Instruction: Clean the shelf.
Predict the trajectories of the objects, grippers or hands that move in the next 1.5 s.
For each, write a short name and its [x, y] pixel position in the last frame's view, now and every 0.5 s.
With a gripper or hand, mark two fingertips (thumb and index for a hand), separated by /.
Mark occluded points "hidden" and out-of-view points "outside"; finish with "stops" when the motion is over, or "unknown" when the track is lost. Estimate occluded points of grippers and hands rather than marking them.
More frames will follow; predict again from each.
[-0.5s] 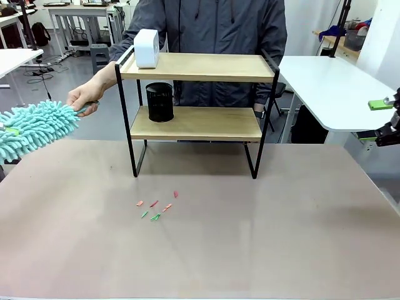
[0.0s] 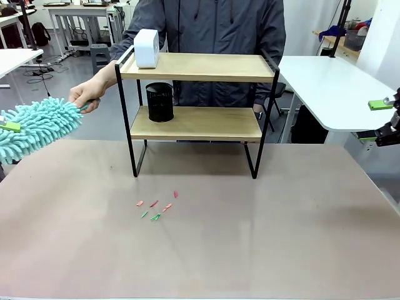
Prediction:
turquoise microfiber duster: [38, 128] [69, 84] [154, 30] [168, 32]
hand on the left: [76, 106]/[71, 104] [112, 89]/[116, 94] [159, 79]/[170, 85] [169, 79]/[178, 86]
robot's left gripper: [17, 125]/[11, 151] [17, 122]/[15, 154] [95, 117]/[102, 149] [88, 114]/[95, 146]
robot's right gripper: [358, 137]/[369, 108] [358, 137]/[369, 108] [352, 138]/[364, 109] [319, 140]/[335, 111]

